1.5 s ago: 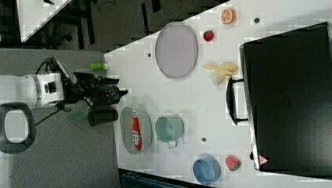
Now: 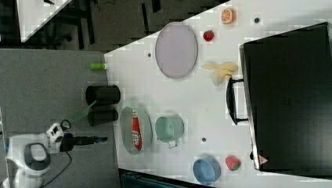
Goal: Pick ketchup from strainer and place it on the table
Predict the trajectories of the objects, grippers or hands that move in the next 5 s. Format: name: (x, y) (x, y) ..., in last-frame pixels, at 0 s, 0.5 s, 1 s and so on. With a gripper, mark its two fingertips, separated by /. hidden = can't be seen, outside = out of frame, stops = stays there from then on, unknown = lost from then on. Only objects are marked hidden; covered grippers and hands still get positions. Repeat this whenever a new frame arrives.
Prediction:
red ketchup bottle: (136, 131) (136, 131) (136, 131) (136, 131) (136, 131) (123, 129) (127, 114) (138, 94) (165, 96) (187, 102) (200, 107)
black robot gripper: (107, 139)/(102, 140) (122, 136)/(115, 137) (128, 135)/(121, 136) (135, 135)/(127, 135) (141, 135)/(133, 135) (128, 134)/(119, 134) (132, 120)/(121, 120) (143, 101)/(131, 100) (170, 104)/(158, 102) (192, 112)/(180, 109) (201, 118)/(190, 114)

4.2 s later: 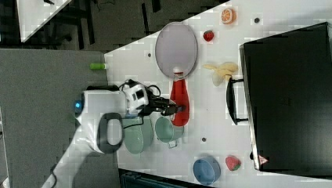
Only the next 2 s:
red ketchup bottle: (179, 99) (194, 105) (201, 107) stops
black robot gripper: (185, 108)/(173, 106) (198, 116)/(187, 112) (182, 115)/(171, 109) (143, 107)/(132, 97) (117, 101)/(105, 89)

